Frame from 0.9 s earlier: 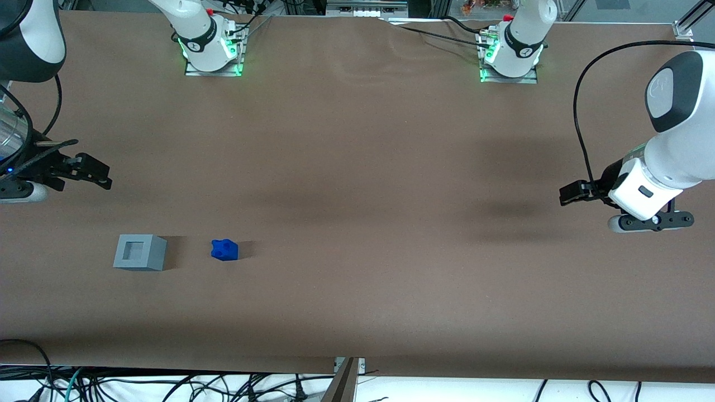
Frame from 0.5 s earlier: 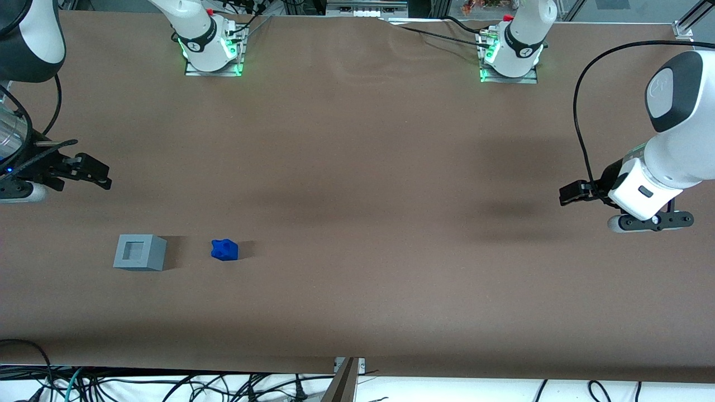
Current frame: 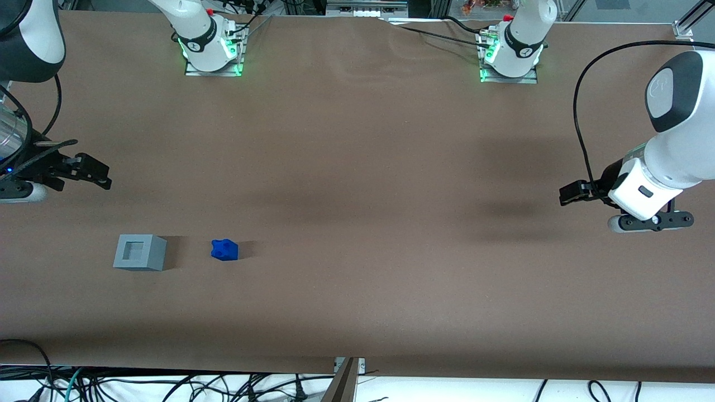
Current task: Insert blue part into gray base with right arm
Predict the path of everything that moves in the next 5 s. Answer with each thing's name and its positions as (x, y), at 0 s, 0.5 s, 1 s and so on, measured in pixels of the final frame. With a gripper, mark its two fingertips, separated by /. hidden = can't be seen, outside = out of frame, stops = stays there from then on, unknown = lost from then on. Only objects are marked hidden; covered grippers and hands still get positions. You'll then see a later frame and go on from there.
gripper: (65, 187)/(107, 186) (65, 188)/(108, 186) (65, 188)/(108, 186) (66, 188)/(109, 186) (69, 188)/(112, 186) (73, 190)/(116, 187) (99, 214)/(139, 211) (164, 243)/(199, 243) (204, 251)/(235, 253) (207, 251)/(237, 253) (211, 252)/(232, 253)

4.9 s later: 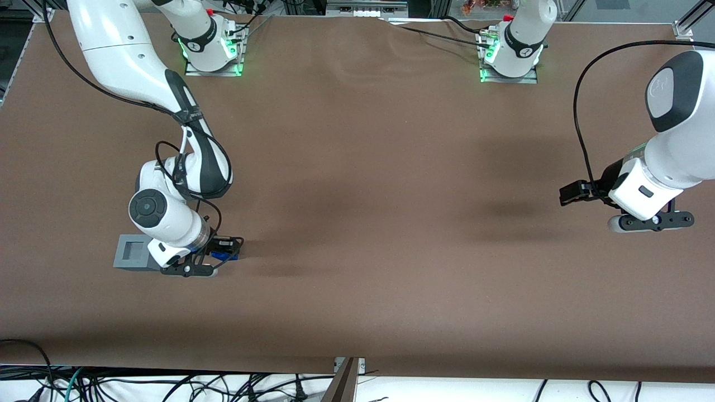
blue part: (225, 250) (200, 255) (168, 257) (148, 253) (128, 248) stops
gripper: (209, 252)/(234, 253) (211, 256)/(227, 256) (144, 259)/(164, 258) (98, 252)/(117, 251) (108, 251)/(126, 249) (110, 251)/(128, 249) (115, 250)/(133, 249) (102, 252)/(135, 250) (79, 258)/(116, 255) (85, 235)/(125, 228) (37, 196)/(84, 188)

